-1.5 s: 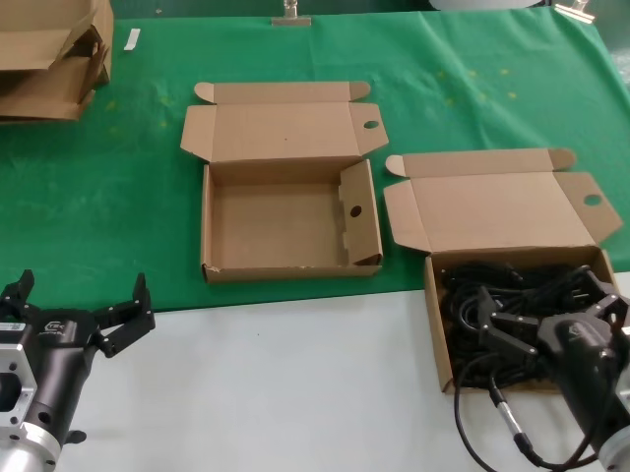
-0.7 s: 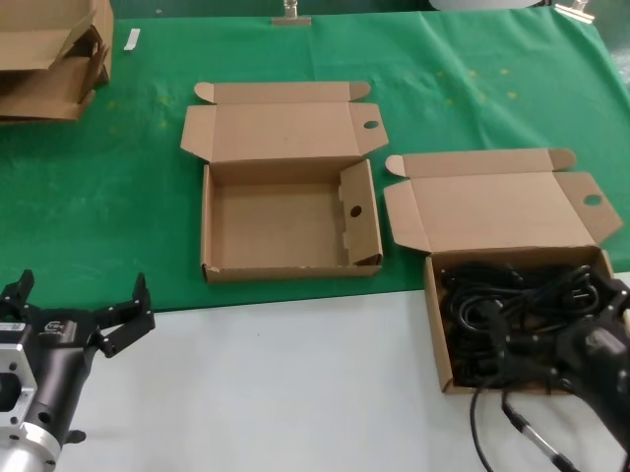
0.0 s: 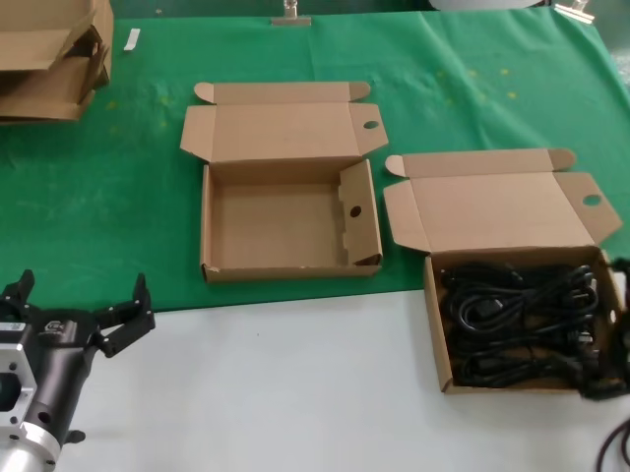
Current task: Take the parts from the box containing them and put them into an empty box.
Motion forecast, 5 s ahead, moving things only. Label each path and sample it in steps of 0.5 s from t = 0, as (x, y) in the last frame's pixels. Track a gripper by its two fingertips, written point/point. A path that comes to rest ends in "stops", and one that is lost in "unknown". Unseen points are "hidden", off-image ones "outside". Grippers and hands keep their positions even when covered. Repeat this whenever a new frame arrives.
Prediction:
coiled black power cable: (525, 304) (524, 304) (523, 304) (521, 302) (521, 297) (527, 284) (500, 254) (411, 204) (310, 193) (289, 191) (288, 192)
robot's right gripper: (559, 361)/(602, 270) (549, 332)/(562, 239) (536, 329)/(544, 241) (533, 329)/(539, 252) (529, 312)/(533, 270) (534, 291)/(536, 270) (554, 270)/(557, 254) (444, 207)/(446, 192) (319, 183)/(318, 169) (306, 196)/(305, 183) (306, 200)/(305, 179)

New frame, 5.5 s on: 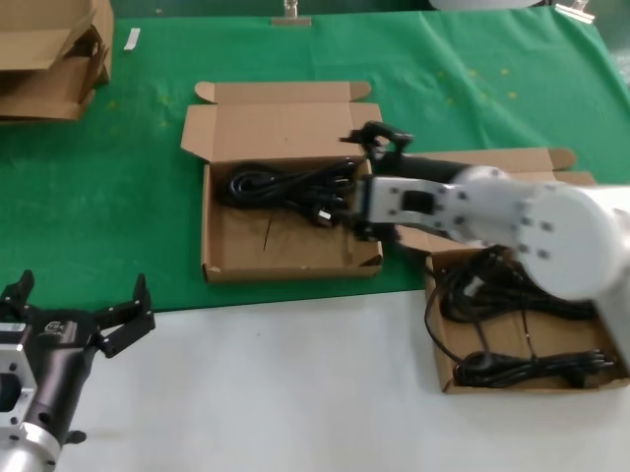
robot's right gripper: (338, 199)/(342, 152) (361, 225)/(379, 141) (344, 245)/(387, 148) (349, 249)/(416, 164) (382, 252)/(468, 189) (437, 268)/(535, 232) (484, 292)/(585, 276) stops

